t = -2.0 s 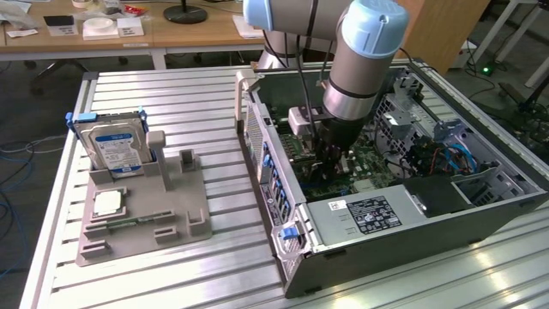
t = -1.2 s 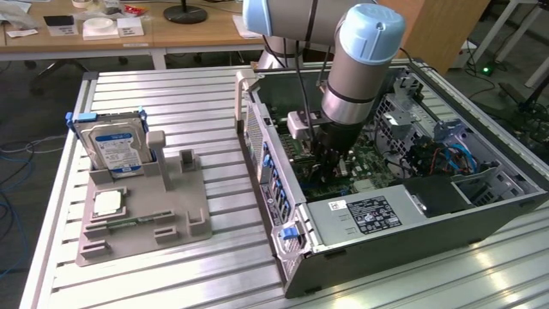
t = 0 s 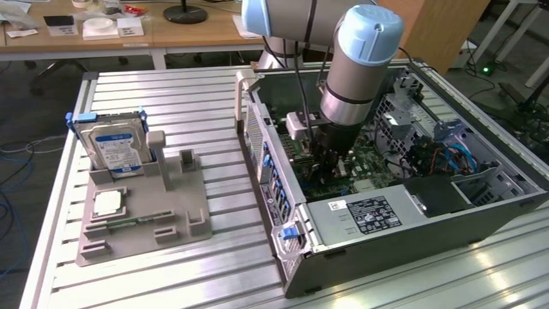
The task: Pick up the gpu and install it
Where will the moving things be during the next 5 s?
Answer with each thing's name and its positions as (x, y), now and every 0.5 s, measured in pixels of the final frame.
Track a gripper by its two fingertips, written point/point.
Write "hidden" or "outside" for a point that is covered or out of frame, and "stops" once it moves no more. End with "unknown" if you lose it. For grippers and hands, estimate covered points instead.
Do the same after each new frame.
black robot gripper: (323, 178)/(322, 172) (325, 174)/(322, 165) (327, 169)/(323, 159) (329, 165)/(324, 153) (331, 161)/(324, 146) (330, 160)/(324, 147) (328, 159)/(324, 151) (327, 158)/(324, 154) stops

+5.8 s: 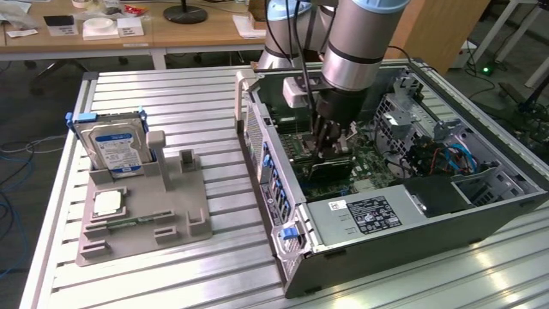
black robot gripper: (316, 159)/(314, 155) (314, 159)/(312, 155) (311, 159)/(309, 156) (307, 159)/(306, 156) (304, 160)/(302, 156) (300, 160)/(299, 157) stops

